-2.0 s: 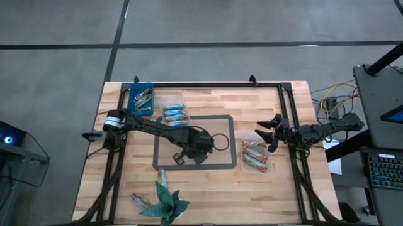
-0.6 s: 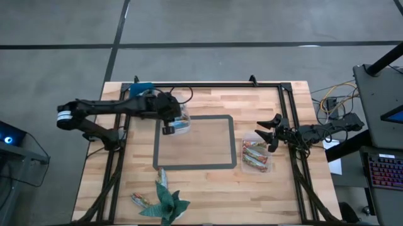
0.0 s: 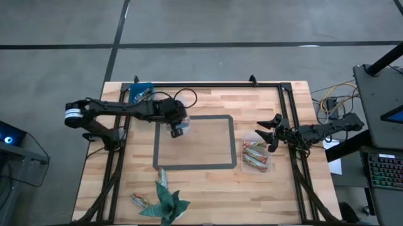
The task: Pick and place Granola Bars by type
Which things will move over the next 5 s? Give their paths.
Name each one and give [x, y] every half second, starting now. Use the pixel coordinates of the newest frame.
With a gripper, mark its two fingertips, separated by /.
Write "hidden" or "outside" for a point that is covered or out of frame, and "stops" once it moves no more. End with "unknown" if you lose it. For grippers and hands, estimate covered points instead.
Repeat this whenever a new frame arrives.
robot's left gripper: [181, 118]/[181, 118] [183, 125]/[183, 125] [183, 124]/[184, 126] [179, 120]/[180, 125] [174, 129]/[173, 134] [170, 158]/[166, 163] [156, 182]/[151, 184] [157, 175]/[152, 178] [163, 173]/[158, 176] [168, 157]/[168, 162] [163, 159]/[167, 159]

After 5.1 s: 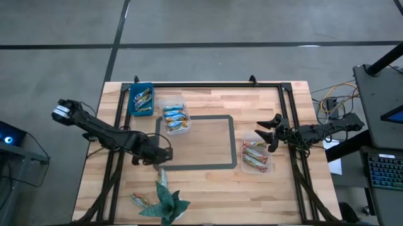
granola bar in blue and red wrapper: [162, 180] [162, 180] [162, 180] [162, 180] [162, 180] [161, 178] [159, 173] [161, 161] [181, 139] [195, 121] [204, 107]
robot's left gripper: [161, 161]/[165, 160] [155, 167]/[161, 165] [152, 173]/[162, 169] [155, 174]/[165, 170] [157, 176]/[166, 173] [159, 175]/[162, 174] [161, 170]/[162, 170] [161, 153]/[161, 153] [184, 131]/[185, 131] [196, 116]/[196, 116] [203, 98]/[203, 98]

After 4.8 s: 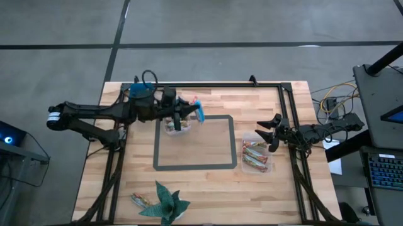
granola bar in blue and red wrapper: [198, 110] [213, 101] [216, 95] [216, 93] [215, 93] [216, 93] [223, 100] [236, 120] [244, 144] [254, 158] [254, 159]
robot's left gripper: [198, 104]/[199, 104] [214, 96]/[215, 96] [218, 88]/[218, 89] [217, 88]/[218, 88] [216, 87]/[216, 88] [214, 87]/[214, 88] [202, 84]/[203, 89] [183, 88]/[184, 94] [177, 85]/[178, 91] stops
robot's right gripper: [255, 130]/[256, 123] [266, 116]/[267, 109] [263, 104]/[266, 94] [233, 98]/[238, 88] [210, 103]/[214, 93] [211, 96]/[212, 95] [222, 99]/[222, 99] [235, 122]/[235, 122] [246, 146]/[246, 146] [256, 157]/[256, 157] [257, 163]/[257, 163]

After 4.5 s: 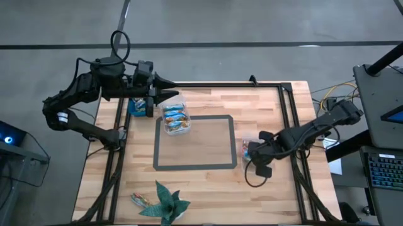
robot's left gripper: [177, 85]/[178, 91] [177, 85]/[178, 91] [173, 84]/[174, 90] [171, 85]/[172, 91] [165, 96]/[166, 102] [152, 110]/[152, 116] [146, 144]/[145, 149] [135, 163]/[133, 169] [137, 173]/[135, 179] [135, 191]/[133, 197] [137, 196]/[135, 201]
robot's right gripper: [256, 157]/[256, 157] [257, 163]/[257, 163] [254, 168]/[255, 167] [256, 169]/[256, 160] [246, 165]/[247, 153] [238, 143]/[241, 130] [236, 141]/[238, 129] [230, 143]/[233, 131] stops

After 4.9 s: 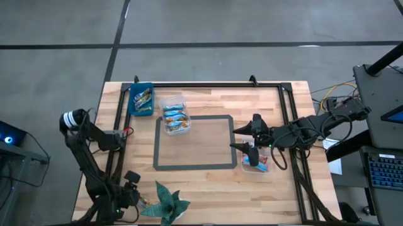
granola bar in blue and red wrapper: [142, 202] [141, 194] [139, 186] [141, 172] [158, 133] [176, 99] [191, 99] [193, 98] [196, 96] [199, 95] [207, 98]
robot's left gripper: [137, 196]/[135, 202] [136, 197]/[134, 202] [134, 197]/[134, 197] [134, 173]/[134, 173] [153, 134]/[153, 134] [172, 102]/[172, 102] [190, 103]/[190, 103] [191, 94]/[191, 94] [196, 99]/[196, 99] [196, 99]/[196, 99] [184, 88]/[187, 94]
robot's right gripper: [230, 144]/[232, 133] [230, 144]/[232, 133] [230, 143]/[232, 132] [230, 142]/[232, 131] [223, 120]/[228, 107] [207, 99]/[213, 86] [194, 96]/[201, 81] [194, 99]/[199, 85] [194, 97]/[199, 86] [196, 91]/[197, 90] [204, 92]/[204, 91]

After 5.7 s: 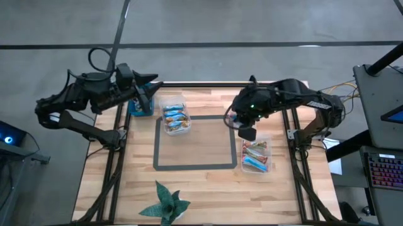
granola bar in blue and red wrapper: [237, 121] [250, 140] [253, 147] [255, 150] stops
robot's left gripper: [158, 75]/[163, 81] [155, 75]/[159, 81] [155, 79]/[159, 85] [156, 82]/[160, 89] [156, 83]/[160, 89] [155, 84]/[158, 90] [143, 82]/[147, 87] [147, 103]/[149, 108] [147, 111]/[148, 116] [148, 113]/[148, 118] [151, 115]/[150, 119]
robot's right gripper: [235, 120]/[235, 120] [239, 138]/[239, 138] [248, 147]/[248, 147] [250, 152]/[250, 152] [250, 153]/[249, 149] [249, 152]/[249, 142] [249, 133]/[251, 125] [252, 136]/[252, 126] [251, 146]/[250, 136] [254, 142]/[253, 133] [259, 136]/[258, 128]

